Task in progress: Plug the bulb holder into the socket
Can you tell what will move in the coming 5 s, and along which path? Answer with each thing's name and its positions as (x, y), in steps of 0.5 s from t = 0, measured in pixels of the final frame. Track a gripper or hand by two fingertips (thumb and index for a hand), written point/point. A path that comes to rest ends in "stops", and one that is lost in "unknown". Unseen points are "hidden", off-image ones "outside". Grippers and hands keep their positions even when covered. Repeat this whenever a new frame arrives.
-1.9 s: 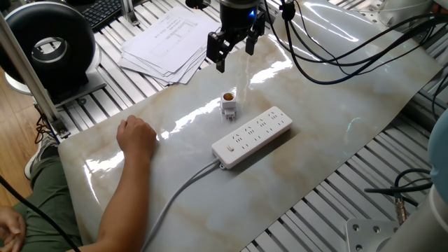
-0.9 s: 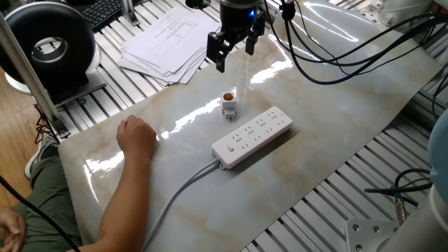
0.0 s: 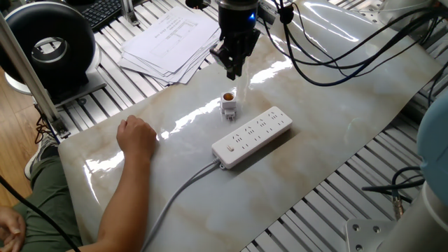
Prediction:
hand on the right: (123, 120)/(132, 116) (123, 120)/(132, 116) (123, 120)/(132, 116) (123, 120)/(132, 116) (125, 119)/(133, 115) (174, 129)/(196, 135) (207, 140)/(241, 153) (214, 146)/(249, 156) (219, 153)/(246, 156) (221, 151)/(242, 149) (219, 154)/(246, 158)
gripper: (233, 77)/(234, 76) (235, 78)/(235, 77) (239, 74)/(239, 74) (242, 76)/(243, 75) (244, 83)/(244, 83) (244, 79)/(244, 79) (241, 79)/(241, 79) (241, 79)/(243, 78) (232, 86)/(236, 82) (230, 89)/(234, 84) (236, 92)/(243, 83)

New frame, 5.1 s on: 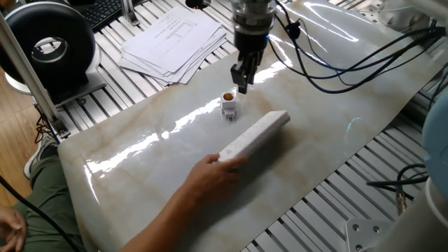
hand on the right: (218, 155)/(247, 160) (219, 138)/(235, 140) (223, 124)/(234, 122) (230, 111)/(243, 107) (234, 122)/(247, 121) (222, 146)/(254, 163) (217, 150)/(242, 156) (216, 153)/(240, 154) stops
hand on the left: (20, 228)/(22, 239) (22, 226)/(23, 237) (22, 225)/(24, 237) outside outside (27, 220)/(31, 227) (24, 222)/(26, 235) stops
gripper: (240, 93)/(248, 84) (243, 93)/(250, 83) (231, 93)/(238, 83) (225, 91)/(230, 80) (224, 92)/(229, 80) (223, 93)/(231, 81) (222, 96)/(233, 85) (222, 98)/(234, 87) (222, 99)/(234, 89) (221, 100)/(233, 90) (222, 103)/(235, 93)

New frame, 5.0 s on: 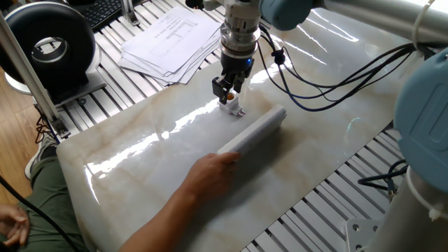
white bulb holder: (231, 104) (231, 104) (231, 104) (232, 104) (234, 103) (239, 101) (243, 99) (227, 103) (217, 104) (212, 106) (219, 111)
hand on the left: (24, 220)/(25, 235) (24, 220)/(25, 235) (24, 220)/(25, 235) (24, 220)/(25, 235) (24, 220)/(25, 235) (24, 220)/(25, 235) (24, 220)/(25, 235) (24, 220)/(25, 235) (24, 220)/(25, 235) (24, 220)/(25, 235) (51, 217)/(53, 225)
gripper: (221, 102)/(234, 92) (224, 103)/(238, 93) (221, 104)/(235, 94) (227, 103)/(227, 102) (229, 102)/(229, 102) (232, 100)/(232, 100) (239, 98)/(240, 98) (228, 102)/(228, 102) (212, 103)/(213, 102) (207, 104)/(208, 104) (213, 109)/(214, 108)

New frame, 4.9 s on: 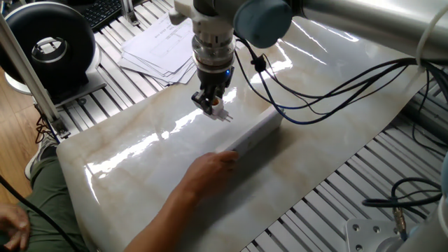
white bulb holder: (218, 110) (223, 114) (228, 116) (229, 118) (231, 118) (232, 118) (233, 118) (233, 117) (232, 117) (227, 115) (230, 107)
white power strip: (249, 134) (249, 134) (249, 134) (249, 134) (249, 135) (254, 131) (260, 127) (268, 117) (274, 111) stops
hand on the right: (214, 153)/(237, 153) (215, 154)/(240, 152) (228, 135)/(252, 143) (243, 131)/(266, 131) (244, 132)/(267, 131) (241, 138)/(266, 133) (238, 143)/(266, 134) (260, 139)/(283, 129) (272, 137)/(292, 122) stops
hand on the left: (23, 227)/(25, 239) (161, 178)/(164, 167) (202, 175)/(205, 158) (211, 175)/(214, 158) (211, 176)/(214, 159) (220, 174)/(224, 155) (230, 172)/(234, 152) (232, 173)/(239, 166) (233, 176)/(239, 177) (225, 187)/(232, 187) (210, 195)/(217, 197)
gripper: (212, 108)/(213, 108) (217, 112)/(217, 112) (224, 114)/(224, 114) (224, 116)/(225, 116) (226, 117)/(227, 117) (228, 117)/(228, 117) (229, 117)/(229, 116) (229, 117)/(229, 116) (226, 116)/(227, 115) (221, 114)/(221, 113) (224, 108)/(224, 107)

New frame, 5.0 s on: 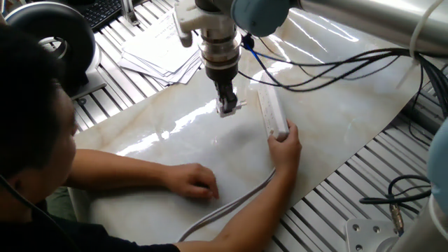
white bulb holder: (230, 107) (235, 106) (239, 106) (245, 111) (247, 115) (247, 118) (248, 119) (248, 119) (249, 119) stops
hand on the left: (210, 195)/(217, 197) (210, 188)/(217, 187) (209, 182)/(218, 178) (199, 154)/(205, 145) outside outside outside outside outside outside outside
gripper: (224, 108)/(224, 107) (229, 102)/(229, 101) (237, 106)/(237, 106) (243, 112)/(242, 111) (245, 115)/(245, 115) (243, 118)/(243, 118) (244, 118)/(244, 118) (245, 118)/(244, 117) (245, 118)/(245, 118) stops

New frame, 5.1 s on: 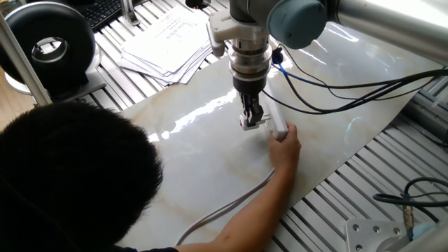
gripper: (248, 120)/(248, 120) (250, 120)/(250, 119) (253, 119)/(253, 119) (256, 119)/(256, 119) (259, 118)/(259, 118) (259, 117)/(259, 117) (258, 117)/(258, 116) (259, 115)/(259, 115) (261, 114)/(261, 114) stops

